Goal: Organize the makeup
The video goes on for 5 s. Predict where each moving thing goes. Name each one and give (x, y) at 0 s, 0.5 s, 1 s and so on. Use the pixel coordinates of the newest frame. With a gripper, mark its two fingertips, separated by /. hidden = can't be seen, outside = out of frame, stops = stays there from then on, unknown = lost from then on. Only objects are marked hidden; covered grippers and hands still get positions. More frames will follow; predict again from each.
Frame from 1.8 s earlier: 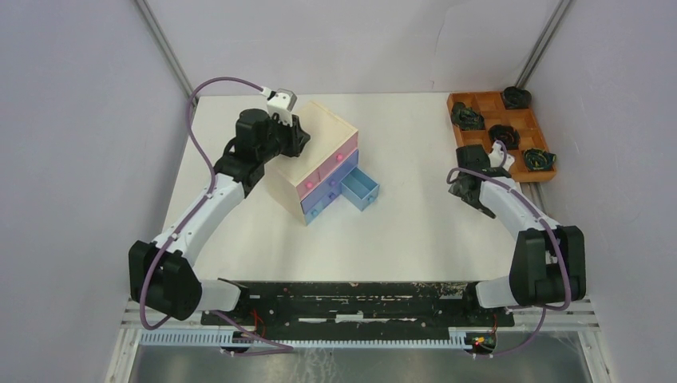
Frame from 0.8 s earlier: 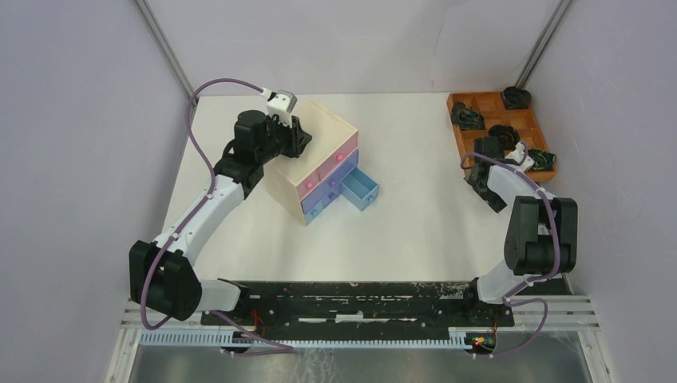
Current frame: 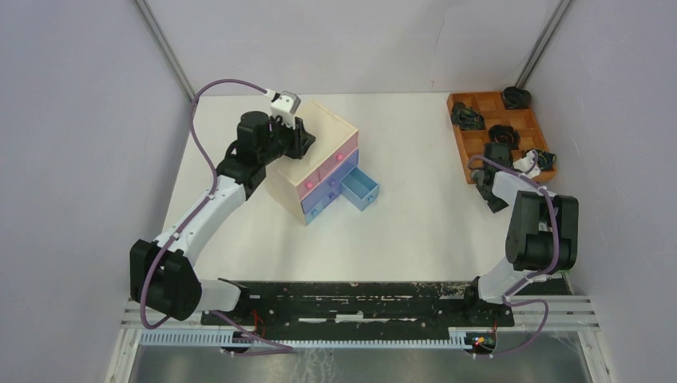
black and gold lipstick: hidden (484, 190) (484, 190) (481, 186) (462, 192) (420, 186) (373, 176) (366, 182) (361, 188) stops
robot's right gripper: (483, 181)/(497, 205) (487, 181)/(499, 204) (491, 178)/(500, 196) (491, 177)/(494, 182) (472, 182)/(476, 187) (422, 151)/(427, 155) (369, 163)/(374, 165) (356, 172)/(362, 173) (352, 177)/(363, 179) (360, 161)/(374, 162) (440, 191)/(457, 199)

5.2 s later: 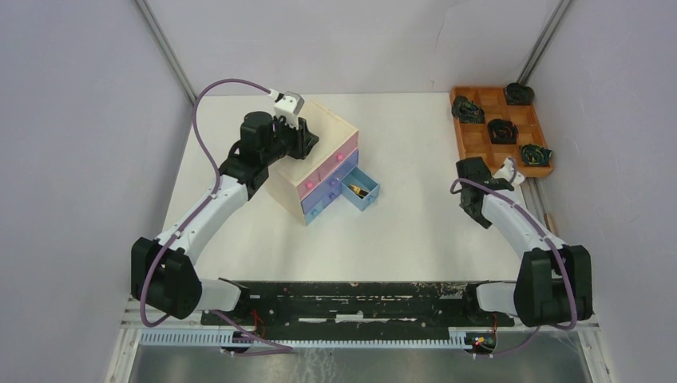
robot's left gripper: (313, 139)/(319, 142) (315, 140)/(322, 142) (316, 141)/(323, 143) (317, 141)/(323, 144) (316, 143)/(323, 146) (315, 147)/(321, 150) (314, 150)/(321, 153) (315, 153)/(321, 157) stops
robot's right gripper: (477, 210)/(489, 221) (533, 230)/(537, 245) (556, 264)/(554, 283) (551, 268)/(550, 286) (553, 273)/(554, 290) (556, 277)/(557, 291) (551, 265)/(551, 285) (552, 264)/(552, 284) (560, 256)/(562, 277) (537, 218)/(551, 240) (491, 176)/(513, 193)

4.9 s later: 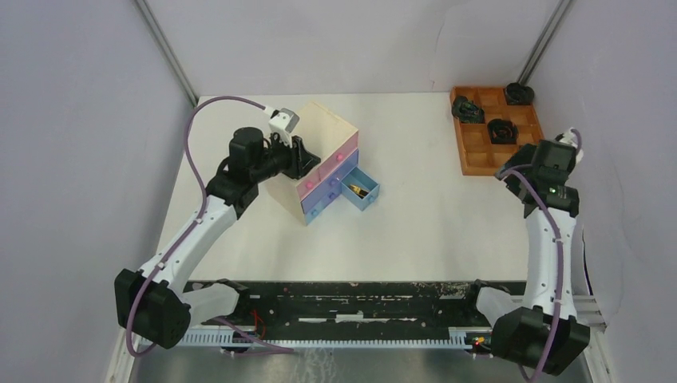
robot's left gripper: (314, 156)/(320, 160) (314, 150)/(321, 154) (313, 148)/(321, 152) (313, 147)/(322, 151) (313, 145)/(322, 148) (313, 143)/(321, 147) (313, 143)/(322, 146) (314, 142)/(322, 146) (314, 143)/(322, 146) (316, 142)/(324, 146) (329, 141)/(338, 146)
robot's right gripper: (502, 172)/(523, 190) (476, 177)/(501, 190) (473, 178)/(498, 190) (470, 181)/(494, 192) (463, 183)/(487, 193) (448, 188)/(472, 194) (410, 206)/(432, 201) (390, 217)/(410, 205) (401, 212)/(424, 199) (375, 224)/(396, 207) (380, 210)/(403, 195)

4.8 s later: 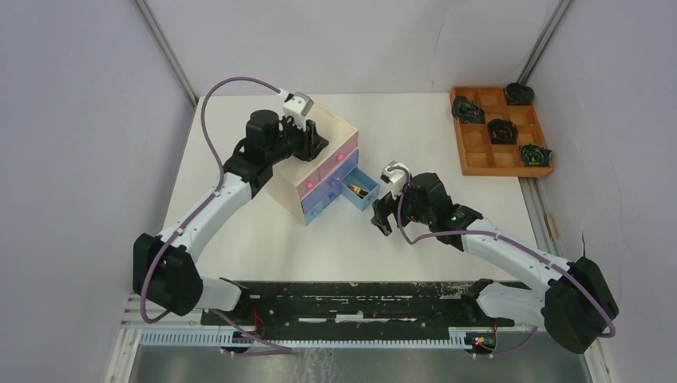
small light blue drawer: (360, 189) (361, 192) (362, 194) (362, 194) (362, 194) (362, 194) (362, 194) (361, 194) (354, 188) (348, 181) (345, 178)
robot's left gripper: (321, 141)/(329, 145) (343, 145)/(352, 150) (333, 146)/(345, 152) (303, 117)/(317, 121) (350, 124)/(362, 133) (307, 146)/(321, 151) (272, 126)/(288, 128) (284, 147)/(284, 147) (281, 148)/(281, 148) (282, 154)/(282, 154) (278, 156)/(280, 157)
robot's right gripper: (372, 219)/(393, 201) (423, 189)/(453, 191) (429, 198)/(458, 206) (432, 200)/(461, 210) (444, 200)/(471, 215) (422, 183)/(452, 184) (406, 184)/(406, 184) (385, 212)/(385, 212) (370, 197)/(370, 197) (357, 183)/(357, 183) (358, 179)/(358, 179)

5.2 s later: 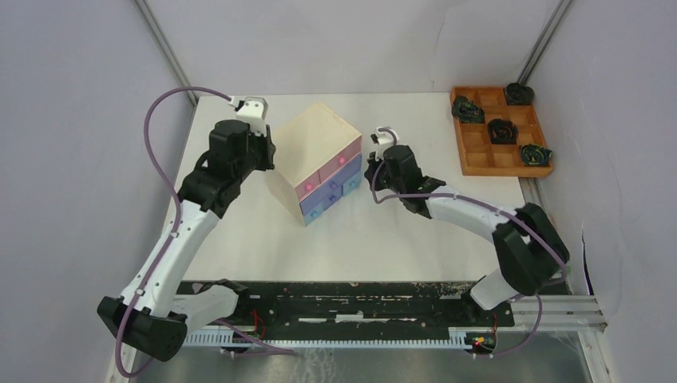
robot's left gripper: (268, 146)/(274, 147) (220, 132)/(230, 130) (235, 181)/(255, 178) (240, 184)/(266, 184) (244, 182)/(271, 184) (241, 182)/(268, 182) stops
robot's right gripper: (367, 172)/(367, 172) (422, 176)/(422, 176) (429, 184)/(432, 183) (423, 186)/(438, 185) (417, 186)/(444, 183) (435, 179)/(466, 179) (441, 178)/(471, 178) stops

